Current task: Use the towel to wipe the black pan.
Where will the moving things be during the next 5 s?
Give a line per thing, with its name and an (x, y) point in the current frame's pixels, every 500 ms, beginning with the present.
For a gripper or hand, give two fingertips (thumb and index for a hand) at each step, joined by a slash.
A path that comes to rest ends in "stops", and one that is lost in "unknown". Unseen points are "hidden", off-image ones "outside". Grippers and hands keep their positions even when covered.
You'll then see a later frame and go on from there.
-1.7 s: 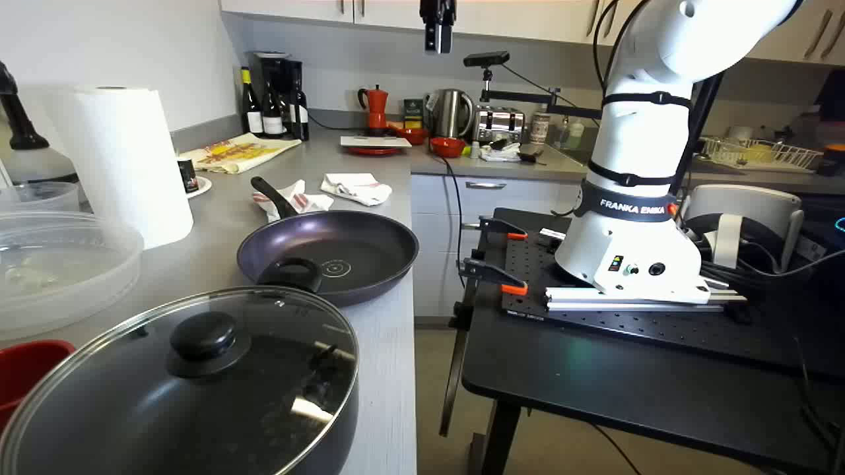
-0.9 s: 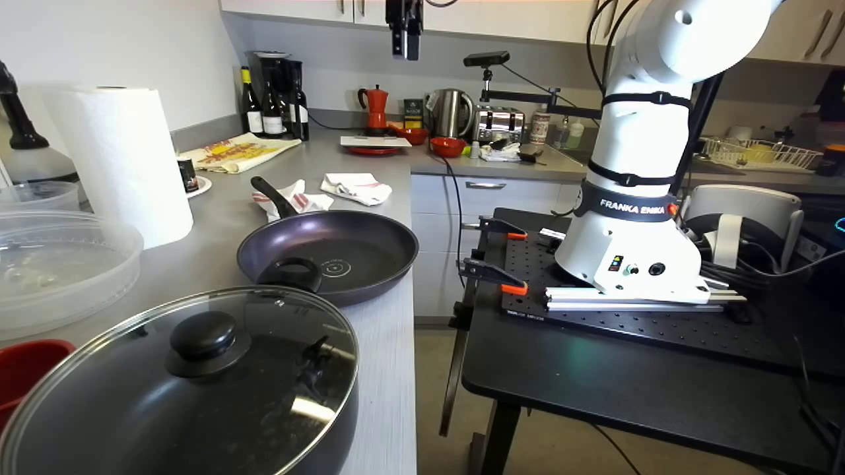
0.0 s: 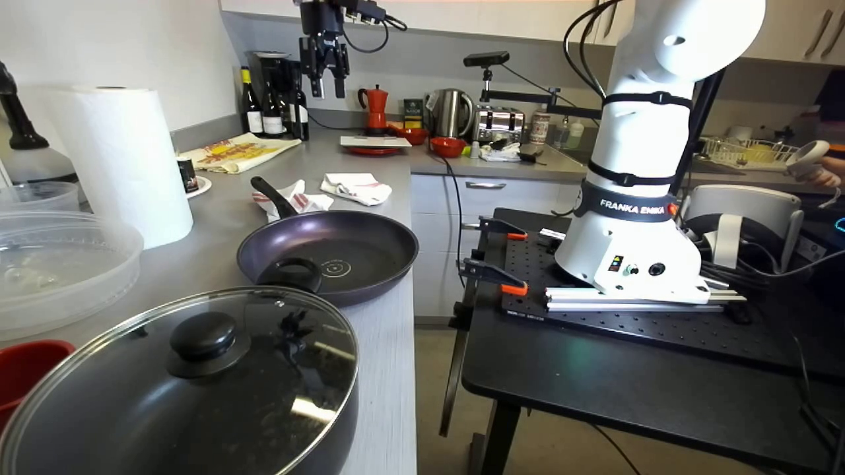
white towel with red stripes: (292, 201) (292, 201) (292, 201) (292, 201) (292, 201) (292, 201) (292, 201) (292, 203) (293, 204) (296, 200) (297, 171)
gripper: (341, 97)/(321, 101) (314, 124)/(291, 129) (309, 150)/(286, 157) (318, 168)/(295, 174) (313, 177)/(290, 185) (307, 182)/(283, 190) (310, 191)/(286, 200) (309, 199)/(288, 207) (302, 204)/(294, 207) (299, 201)/(297, 202) (296, 165)/(293, 166)

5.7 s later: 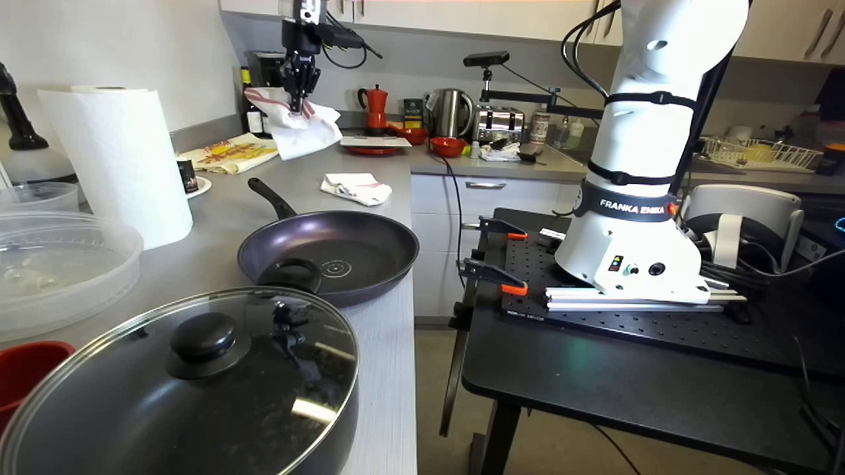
white towel with red stripes: (296, 123) (303, 123) (305, 152) (307, 178) (309, 205) (311, 220) (310, 233) (308, 247) (309, 249) (316, 242) (319, 241)
human hand: outside outside outside outside outside (807, 121)/(794, 133) (784, 147)/(770, 160) (792, 160)/(779, 171) (799, 153)/(785, 164) (798, 145)/(783, 157) (816, 145)/(801, 160)
gripper: (300, 113)/(298, 114) (307, 113)/(306, 114) (311, 141)/(310, 142) (326, 176)/(327, 178) (319, 202)/(319, 204) (316, 207)/(316, 209) (316, 222)/(316, 224) (314, 247)/(315, 250) (314, 253)/(315, 255) (326, 243)/(327, 245) (330, 240)/(331, 243)

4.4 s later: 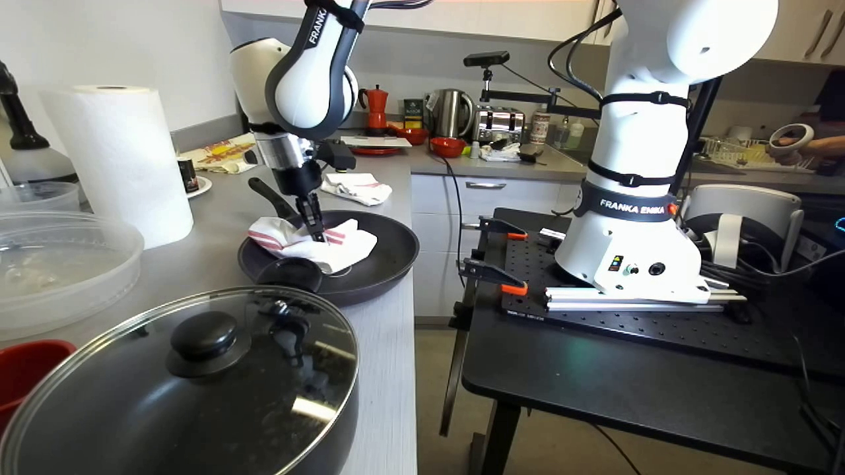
white towel with red stripes: (314, 243) (321, 238) (314, 254) (324, 278) (333, 265) (342, 253) (348, 251) (345, 274) (340, 282) (344, 265) (341, 247)
human hand: (794, 145)/(778, 156) (816, 145)/(801, 160) outside outside outside outside (841, 135)/(832, 144) outside outside (832, 131)/(818, 141) (835, 133)/(821, 142)
gripper: (323, 245)/(323, 248) (331, 239)/(331, 241) (322, 257)/(323, 260) (330, 288)/(334, 291) (342, 278)/(345, 280) (356, 244)/(357, 247) (352, 251)/(353, 254) (342, 281)/(345, 283) (341, 292)/(345, 295) (348, 266)/(350, 269) (347, 241)/(348, 244)

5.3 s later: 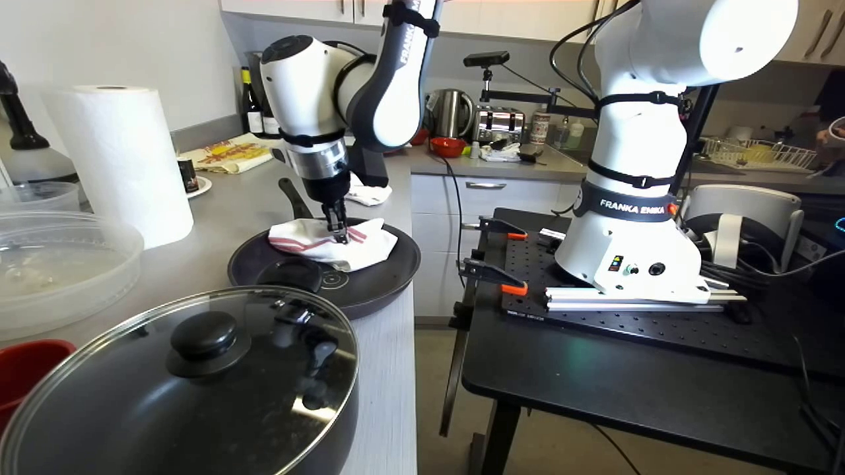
white towel with red stripes: (337, 241) (334, 243) (332, 245) (319, 247) (298, 249) (278, 251) (268, 254) (264, 258) (269, 258) (298, 252) (326, 246)
gripper: (343, 239)/(343, 242) (337, 248)/(337, 251) (337, 247)/(338, 251) (334, 244)/(335, 248) (307, 244)/(308, 249) (282, 253)/(284, 257) (262, 272)/(265, 276) (256, 277)/(260, 282) (272, 259)/(275, 264) (299, 248)/(301, 253) (333, 246)/(335, 251)

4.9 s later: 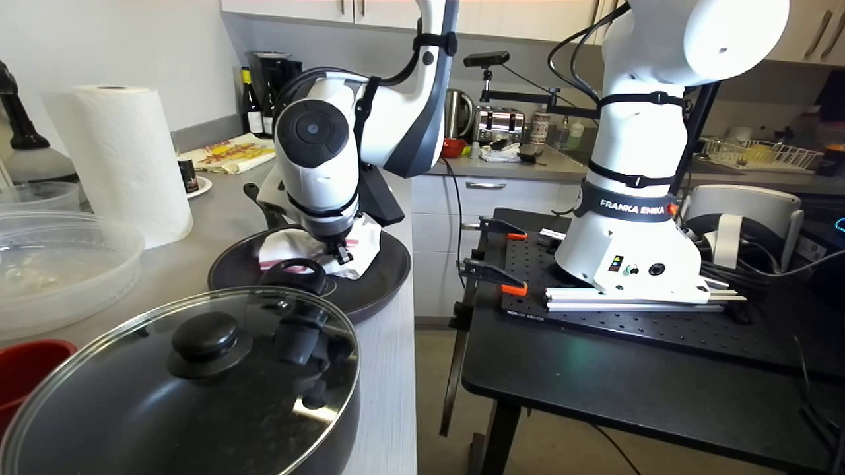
white towel with red stripes: (323, 247) (338, 242) (341, 227) (339, 208) (334, 199) (328, 189) (319, 187) (310, 193) (305, 203) (301, 208) (300, 208)
black frying pan: (308, 267) (309, 266) (318, 261) (323, 257) stops
human hand: outside outside (828, 109)/(813, 120) (821, 89)/(806, 101) (791, 108)/(776, 118) (762, 126)/(747, 136) (735, 145)/(721, 154) (727, 162)/(713, 170) (730, 171)/(717, 179) (737, 165)/(725, 173) (745, 152)/(732, 161)
gripper: (329, 247)/(331, 252) (344, 238)/(346, 242) (349, 220)/(350, 225) (347, 195)/(347, 200) (339, 179)/(337, 183) (331, 180)/(329, 183) (328, 188)/(326, 190) (315, 195)/(313, 196) (314, 205)/(312, 206) (315, 209)/(309, 214) (314, 203)/(300, 215)

